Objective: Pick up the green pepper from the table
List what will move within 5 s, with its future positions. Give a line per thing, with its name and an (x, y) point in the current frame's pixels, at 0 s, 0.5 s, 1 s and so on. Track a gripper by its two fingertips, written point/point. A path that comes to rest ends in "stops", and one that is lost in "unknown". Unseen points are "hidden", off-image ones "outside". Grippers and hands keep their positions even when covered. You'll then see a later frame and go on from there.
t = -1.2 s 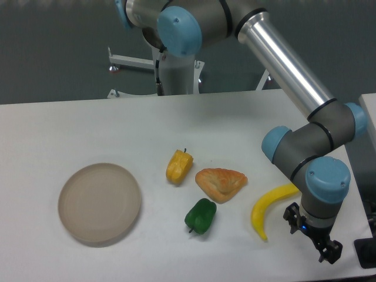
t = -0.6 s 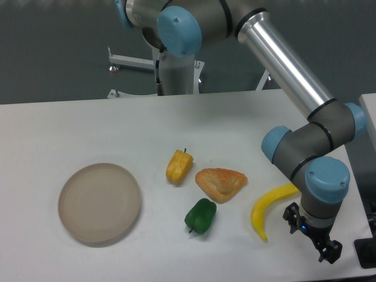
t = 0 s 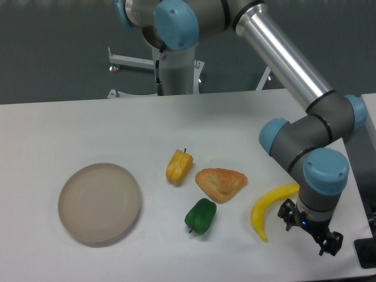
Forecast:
green bell pepper: (201, 216) (201, 216) (201, 216) (201, 216) (201, 216) (201, 216) (201, 216) (201, 216) (206, 215) (229, 207) (253, 198)
gripper: (322, 253)/(292, 230) (307, 224)/(269, 212) (266, 202)/(230, 196) (238, 204)/(204, 196) (228, 208)/(197, 198) (220, 213)/(190, 202) (218, 215)/(188, 203) (215, 217)/(192, 208) (210, 216)/(197, 211) (237, 207)/(223, 201) (273, 194)/(259, 187)

